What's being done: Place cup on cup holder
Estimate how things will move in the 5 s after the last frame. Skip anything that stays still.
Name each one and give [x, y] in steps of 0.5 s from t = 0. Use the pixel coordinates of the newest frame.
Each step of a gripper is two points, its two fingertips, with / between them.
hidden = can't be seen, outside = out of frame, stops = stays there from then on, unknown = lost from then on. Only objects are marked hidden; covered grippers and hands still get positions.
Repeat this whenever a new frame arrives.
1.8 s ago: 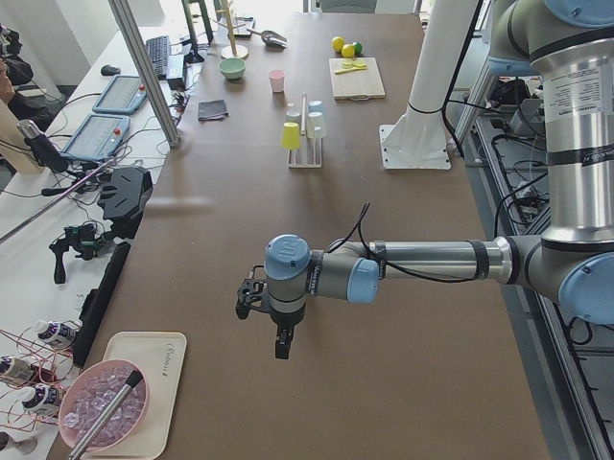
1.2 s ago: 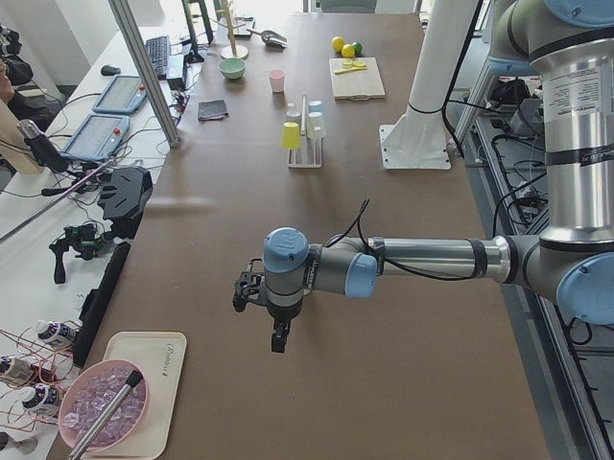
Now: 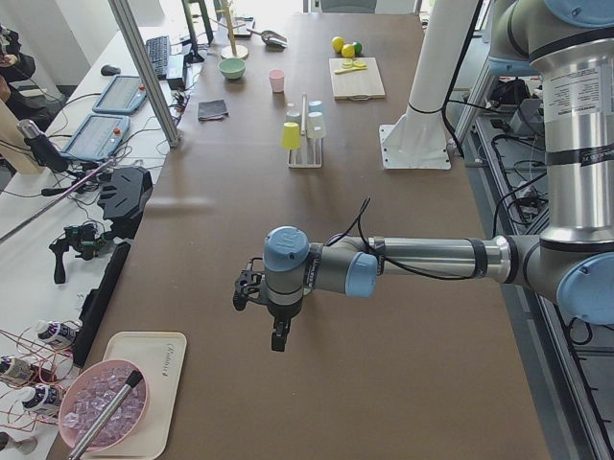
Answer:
robot's left gripper: [280, 346]/[287, 313] [281, 346]/[288, 313] [281, 346]/[288, 313] [283, 348]/[289, 314] [283, 347]/[289, 314] [282, 347]/[289, 314] [257, 323]/[264, 292] [236, 291]/[242, 261] [245, 285]/[252, 257] [253, 283]/[261, 257] [261, 281]/[270, 256]
robot's right gripper: [316, 9]/[316, 3] [315, 8]/[314, 1] [306, 9]/[304, 1] [299, 23]/[294, 14] [293, 38]/[285, 27] [290, 52]/[280, 41] [283, 59]/[273, 48] [277, 65]/[266, 56] [279, 74]/[266, 64] [280, 79]/[265, 72] [283, 83]/[267, 77]

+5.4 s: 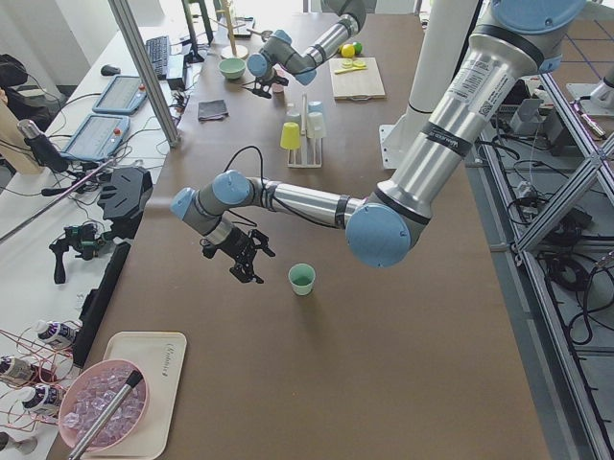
robot's left gripper: [263, 282]/[273, 258] [272, 288]/[280, 263] [282, 288]/[288, 264] [290, 291]/[296, 267] [295, 292]/[302, 268] [298, 292]/[305, 269] stops

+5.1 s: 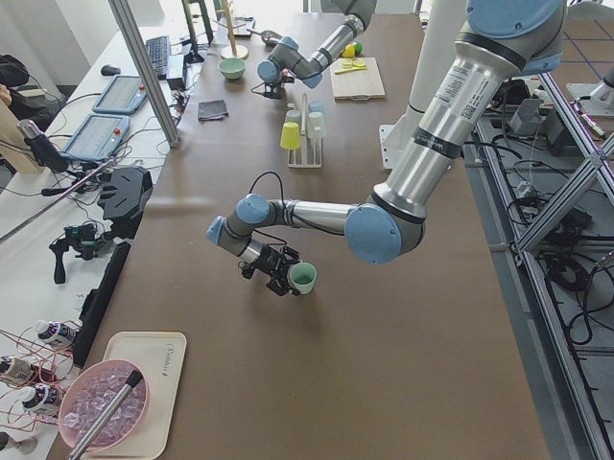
green cup: [302, 278] [303, 277] [303, 275] [298, 266] [293, 257] [270, 247] [245, 233] [234, 207] [222, 180] [228, 156] [241, 134]
pink cup: [277, 80] [277, 80] [277, 80] [274, 71] [271, 63] [273, 53] [277, 45] [278, 49] [279, 54] [274, 54] [268, 52]
robot's left gripper: [299, 294]/[307, 271] [300, 294]/[307, 271] [301, 292]/[308, 273] [303, 285]/[309, 269] [293, 274]/[299, 258] [271, 262]/[280, 246] [231, 249]/[244, 236] [202, 220]/[217, 210] [197, 179]/[212, 170] [223, 164]/[239, 155] [244, 144]/[261, 135]
robot's right gripper: [289, 82]/[273, 79] [288, 82]/[275, 80] [286, 80]/[274, 78] [282, 75]/[269, 73] [276, 68]/[264, 65] [280, 54]/[268, 49] [284, 53]/[273, 47] [283, 60]/[272, 55] [285, 64]/[275, 60] [279, 69]/[268, 66] [273, 67]/[260, 64]

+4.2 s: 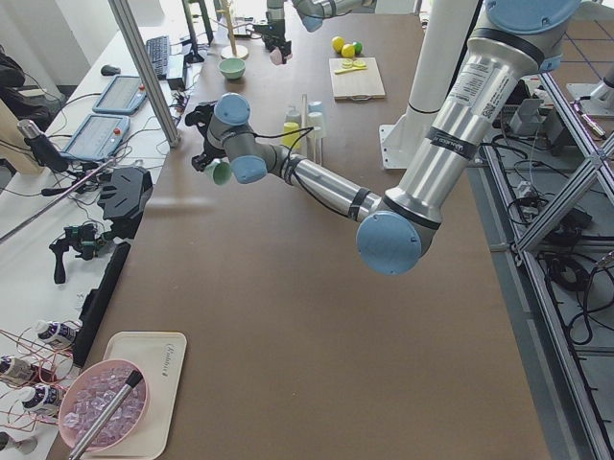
green cup: [219, 172] [232, 149] [245, 127] [263, 109] [282, 101] [297, 103] [306, 105] [307, 106] [308, 108] stops
pink cup: [279, 56] [272, 54] [265, 52] [261, 46] [264, 43] [274, 46] [280, 50] [280, 54] [279, 58] [282, 67] [285, 79]
robot's left gripper: [201, 170]/[217, 161] [232, 160]/[248, 151] [247, 133]/[264, 125] [254, 108]/[271, 100] [276, 103]/[291, 94] [291, 107]/[305, 98] [299, 109]/[312, 100] [300, 109]/[312, 99] [299, 110]/[311, 101] [300, 111]/[312, 102] [304, 113]/[316, 104]
robot's right gripper: [284, 65]/[274, 62] [277, 69]/[265, 66] [270, 65]/[258, 62] [264, 56]/[251, 52] [265, 47]/[252, 44] [276, 47]/[261, 46] [287, 54]/[271, 52] [291, 50]/[275, 48] [286, 58]/[270, 56] [286, 72]/[270, 71] [293, 86]/[276, 84]

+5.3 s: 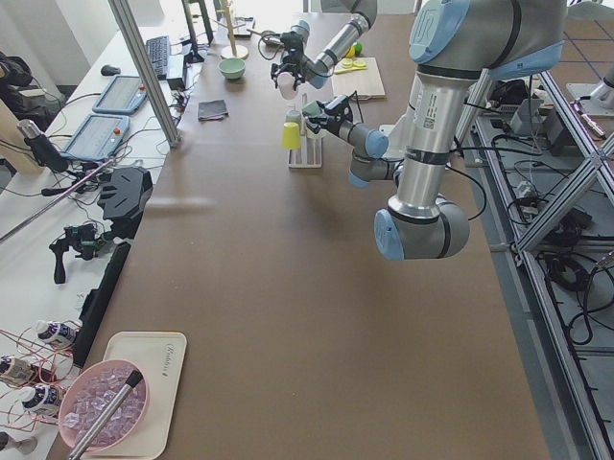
green cup: [312, 112] [313, 116] [314, 121] [314, 127] [314, 136] hidden hidden [317, 136] stops
pink cup: [287, 85] [288, 90] [288, 94] [289, 96] [289, 97] [289, 103] [289, 109] stops
robot's left gripper: [303, 114]/[315, 104] [303, 117]/[315, 108] [303, 118]/[315, 109] [302, 122]/[319, 108] [298, 121]/[315, 108] [288, 122]/[306, 110] [273, 128]/[293, 118] [261, 153]/[283, 144] [238, 193]/[258, 178] [236, 252]/[248, 231] [246, 298]/[249, 273]
robot's right gripper: [293, 89]/[276, 87] [292, 97]/[275, 94] [294, 100]/[277, 97] [295, 101]/[279, 99] [296, 101]/[279, 99] [298, 101]/[278, 98] [298, 101]/[276, 98] [288, 95]/[267, 92] [271, 90]/[251, 86] [257, 85]/[239, 81] [246, 82]/[235, 75]

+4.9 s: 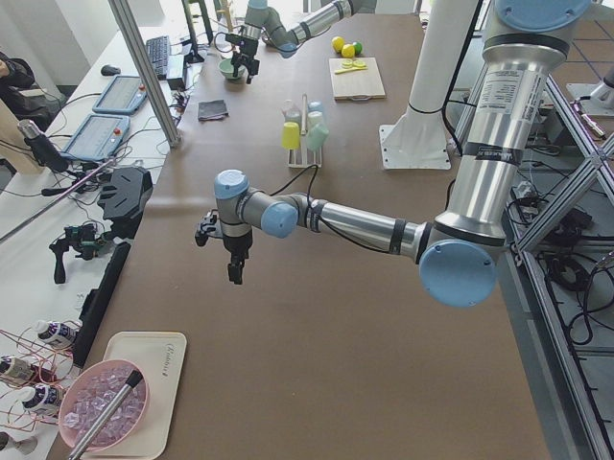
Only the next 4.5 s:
robot's left gripper: [239, 283]/[245, 260] [267, 329]/[263, 298] [292, 343]/[282, 310] [292, 348]/[283, 315] [302, 362]/[297, 327] [300, 373]/[296, 337] [297, 374]/[293, 339] [296, 373]/[293, 338] [298, 370]/[294, 335] [298, 363]/[294, 328]
robot's right gripper: [247, 84]/[235, 78] [249, 68]/[241, 61] [268, 45]/[265, 36] [290, 26]/[291, 17] [299, 16]/[304, 9] [307, 14]/[313, 6] stops

